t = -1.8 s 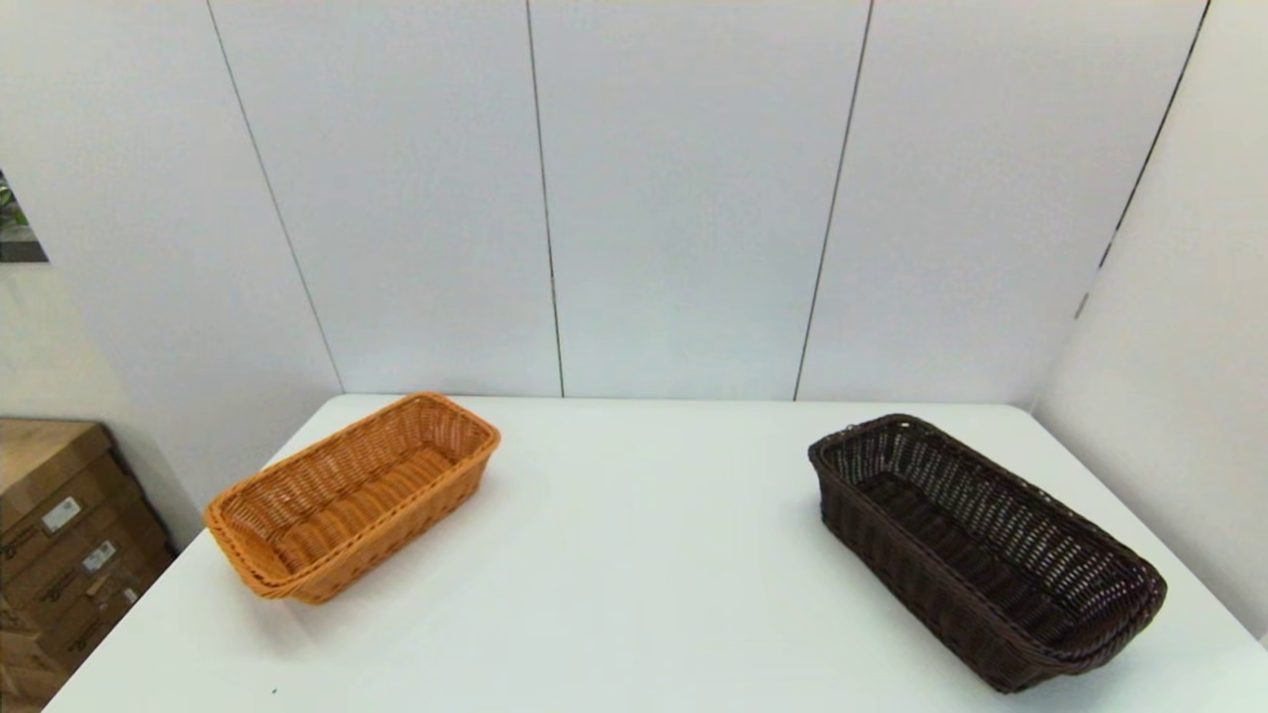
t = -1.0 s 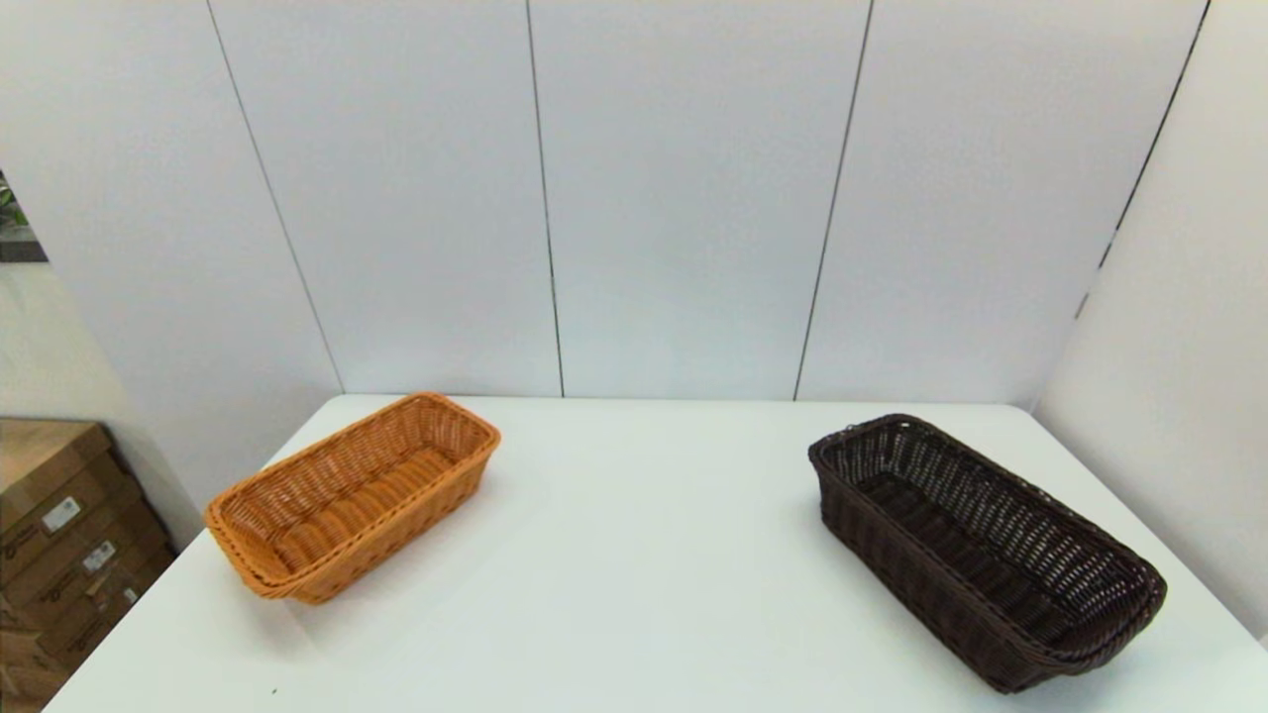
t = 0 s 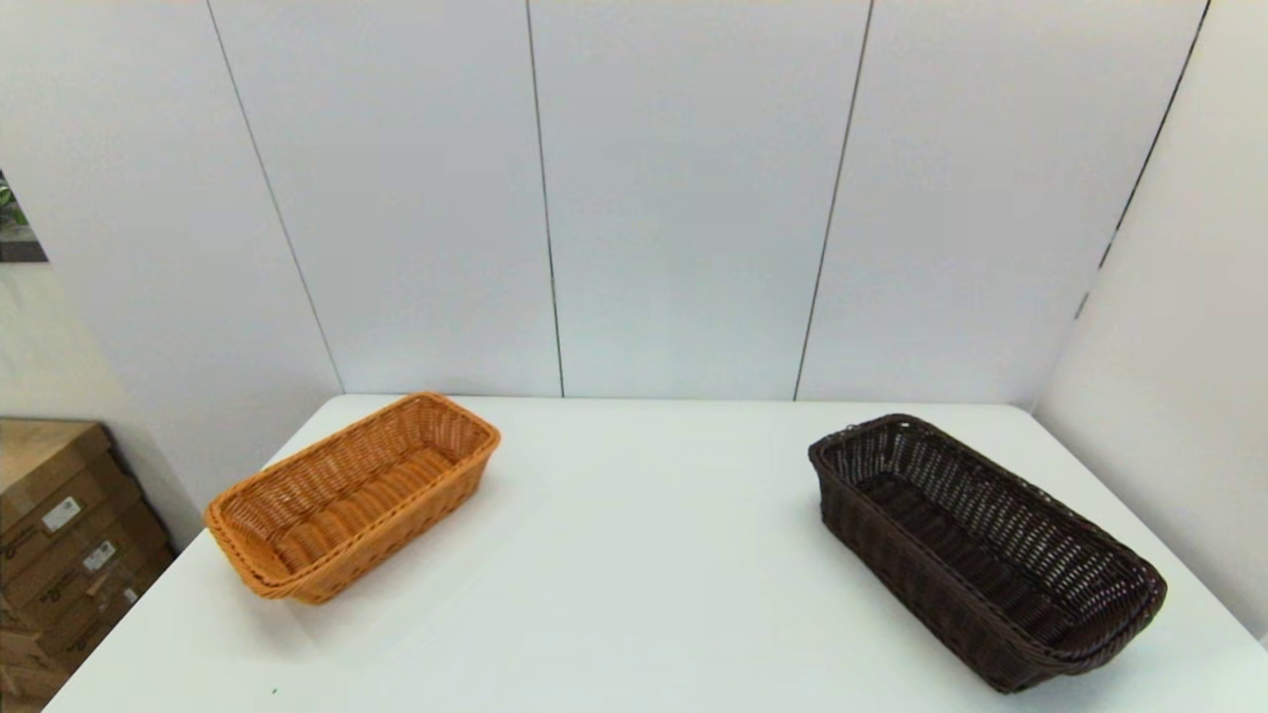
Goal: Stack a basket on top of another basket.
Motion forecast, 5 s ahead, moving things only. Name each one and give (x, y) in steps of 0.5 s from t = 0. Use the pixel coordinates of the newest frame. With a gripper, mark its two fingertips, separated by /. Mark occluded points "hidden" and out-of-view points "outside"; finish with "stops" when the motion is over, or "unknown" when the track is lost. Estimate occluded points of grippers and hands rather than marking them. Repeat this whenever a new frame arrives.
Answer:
robot's left gripper: outside outside outside/(133, 688) (77, 580)/(215, 553) (102, 573)/(231, 508) (126, 569)/(244, 489) (149, 578)/(259, 505) (162, 588)/(266, 519) (189, 585)/(285, 520) (208, 579)/(299, 516) (216, 591)/(304, 529)

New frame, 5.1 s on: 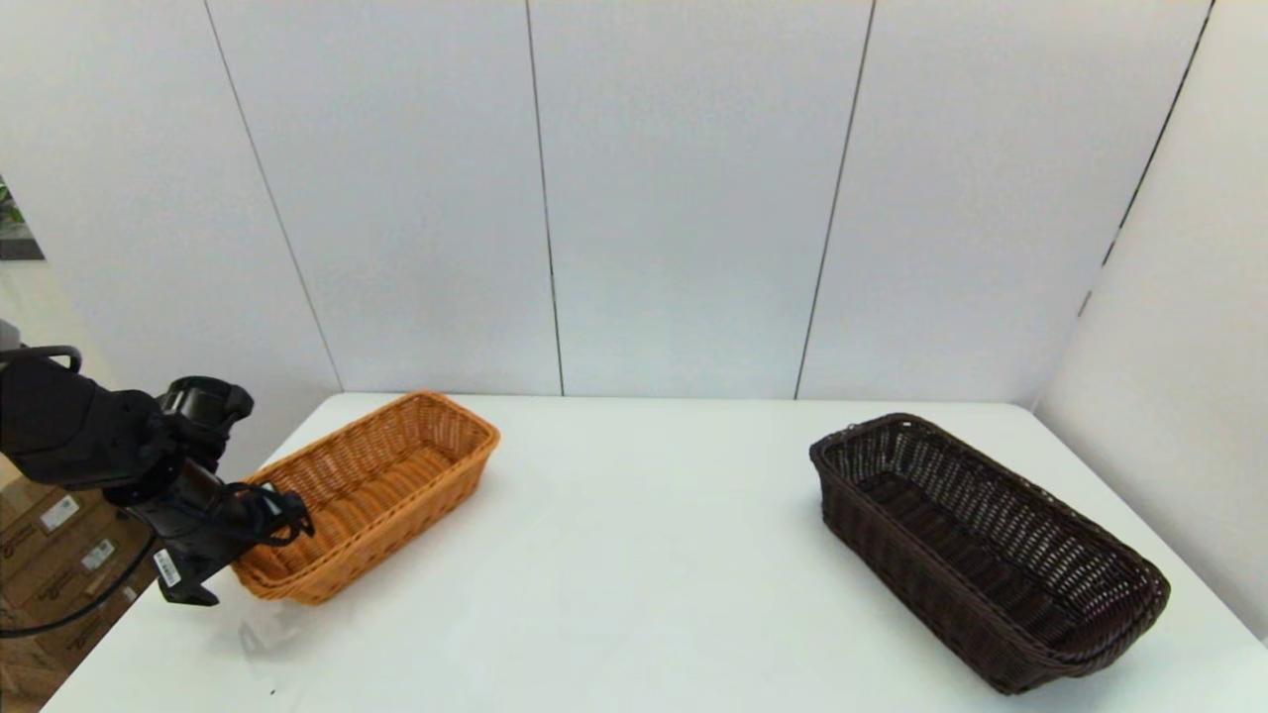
orange wicker basket: (357, 497) (357, 497) (357, 497) (362, 494) (394, 491) (448, 492) (511, 505) (548, 497) (588, 497) (605, 512) (622, 527)
robot's left gripper: (219, 591)/(306, 529) (222, 601)/(309, 539) (245, 586)/(289, 554) (264, 571)/(277, 562) (301, 558)/(312, 550) (352, 541)/(362, 533) (404, 534)/(414, 529) (441, 517)/(451, 513) (484, 511)/(493, 507) (507, 526)/(517, 523) (513, 536)/(523, 533)

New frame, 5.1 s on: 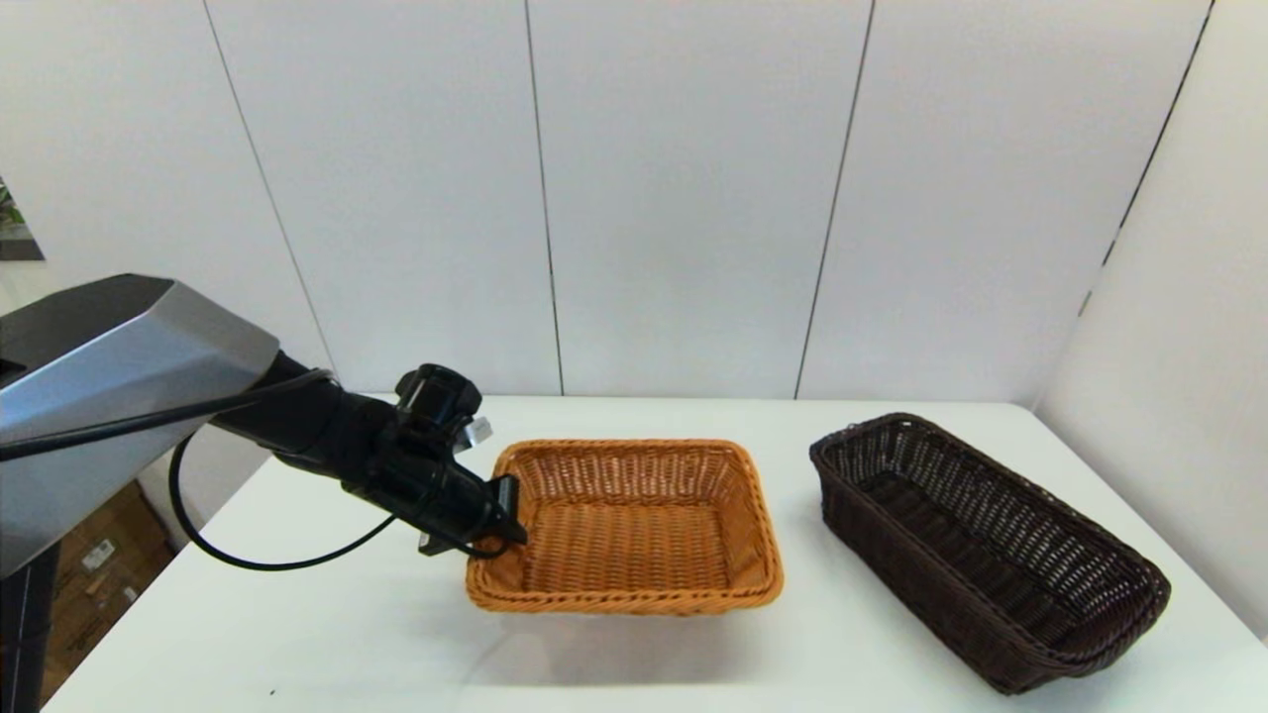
orange wicker basket: (624, 529) (626, 532) (628, 535) (630, 541) (634, 547) stops
robot's left gripper: (514, 537)/(523, 534) (512, 543)/(521, 539) (513, 544)/(523, 540) (515, 546)/(525, 542) (518, 550)/(528, 547) (519, 554)/(530, 551) (519, 556)/(529, 553) (518, 556)/(529, 554) (506, 561)/(541, 551) (492, 554)/(554, 538) (461, 485)/(539, 463)

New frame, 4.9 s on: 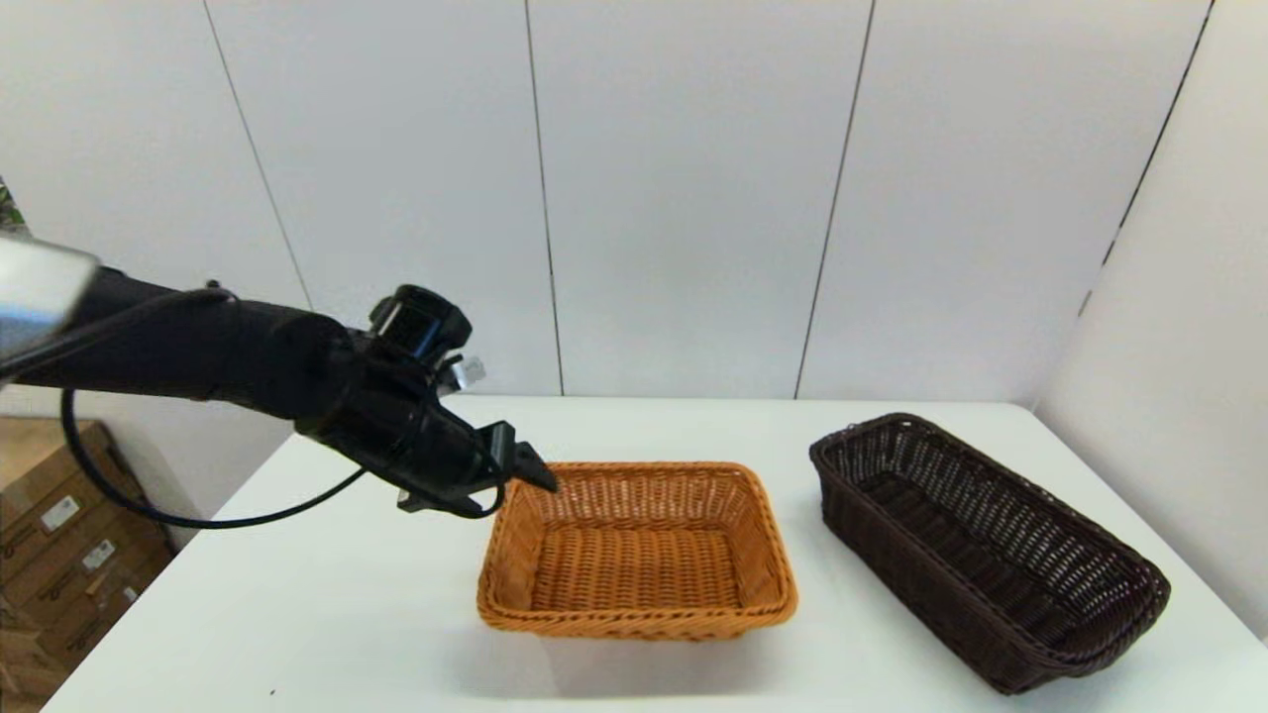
robot's left gripper: (477, 503)/(550, 482) (386, 453)/(478, 438) (220, 496)/(334, 513) outside/(132, 593) outside outside outside outside stops

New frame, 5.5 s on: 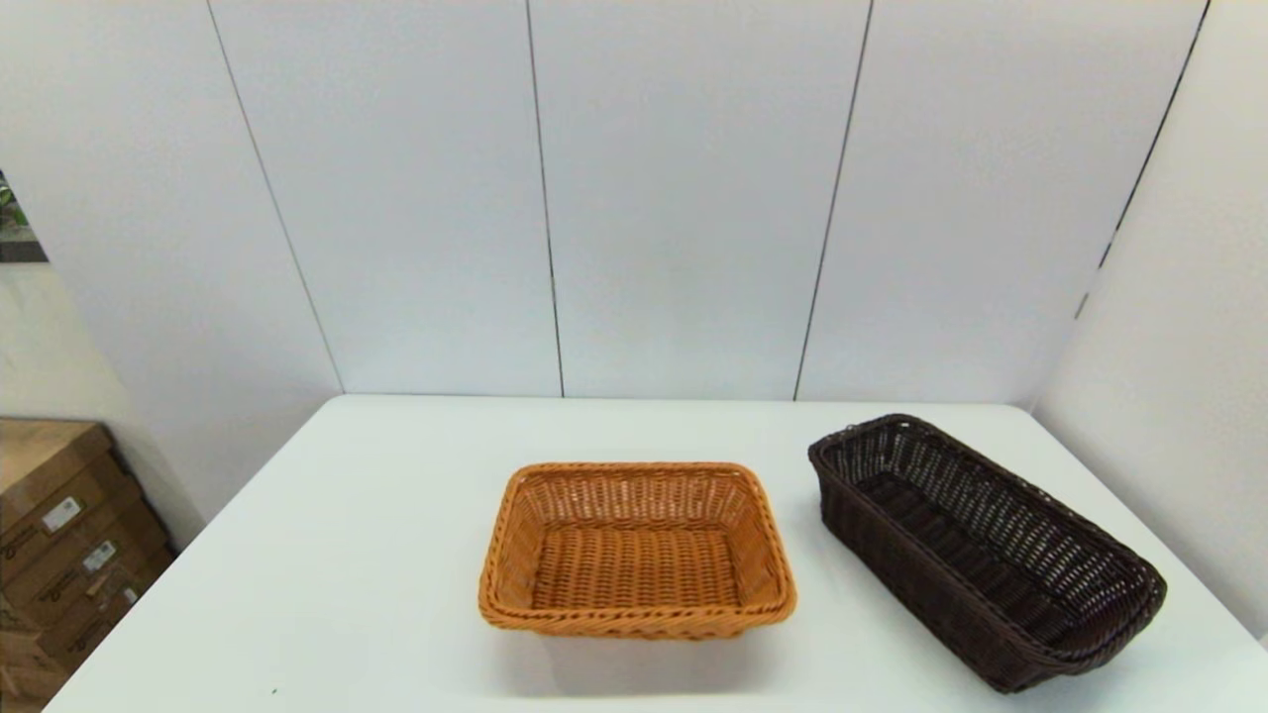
robot's right gripper: outside outside (1171, 587)/outside (1068, 511)/(1184, 522) (1046, 512)/(1171, 563) (1075, 535)/(1206, 601) (1065, 562)/(1193, 637) (1039, 579)/(1159, 663) (1032, 597)/(1150, 681) (1026, 610)/(1142, 691) (1012, 600)/(1122, 684)

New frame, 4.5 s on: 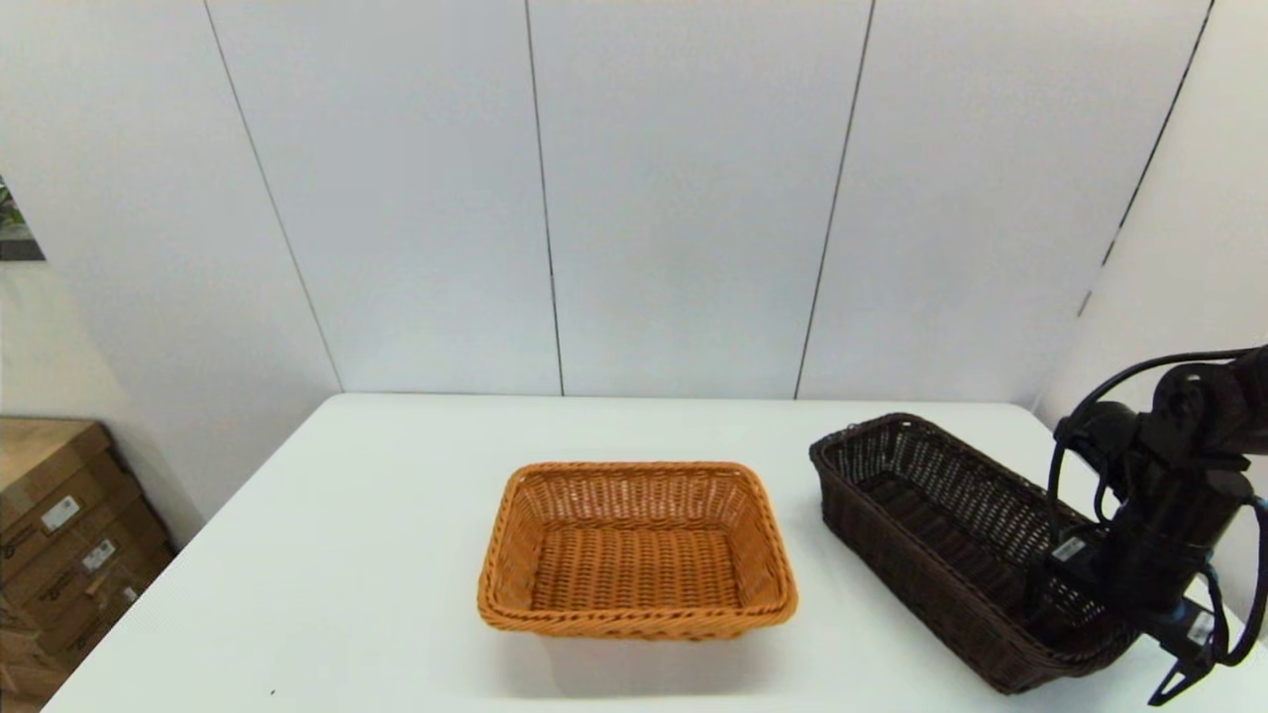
dark brown wicker basket: (981, 551) (981, 551) (981, 551) (979, 549) (969, 541) (965, 537) (971, 516) (967, 482) (949, 442) (920, 407) (853, 433)
robot's right gripper: (1026, 610)/(1142, 691) (1013, 600)/(1123, 684) (1014, 603)/(1123, 687) (1019, 606)/(1122, 686) (1056, 634)/(1083, 655) (1063, 635)/(1079, 647) (1079, 578)/(1094, 590) (1066, 548)/(1079, 562) (1053, 514)/(1064, 528) (1031, 480)/(1038, 494) (970, 491)/(978, 500)

